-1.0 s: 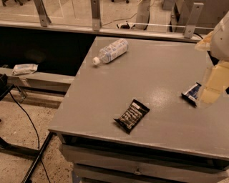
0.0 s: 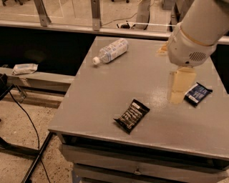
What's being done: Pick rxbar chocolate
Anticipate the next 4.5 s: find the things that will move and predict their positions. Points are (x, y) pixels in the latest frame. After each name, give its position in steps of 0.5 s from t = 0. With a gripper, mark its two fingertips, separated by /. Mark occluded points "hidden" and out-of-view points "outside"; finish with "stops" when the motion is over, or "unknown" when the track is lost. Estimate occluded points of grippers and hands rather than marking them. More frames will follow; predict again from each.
black chocolate RXBAR: (132, 116) (132, 116) (132, 116) (132, 116) (132, 116) (132, 116) (132, 116) (132, 116) (131, 114) (125, 97)
robot gripper with yellow fingers: (175, 104)/(159, 53) (157, 113)/(133, 64) (160, 112)/(136, 62) (157, 128)/(125, 84) (157, 133)/(122, 94) (151, 129)/(124, 98) (145, 124)/(127, 103) (142, 120)/(133, 106) (141, 118)/(131, 104) (135, 101)/(125, 87)

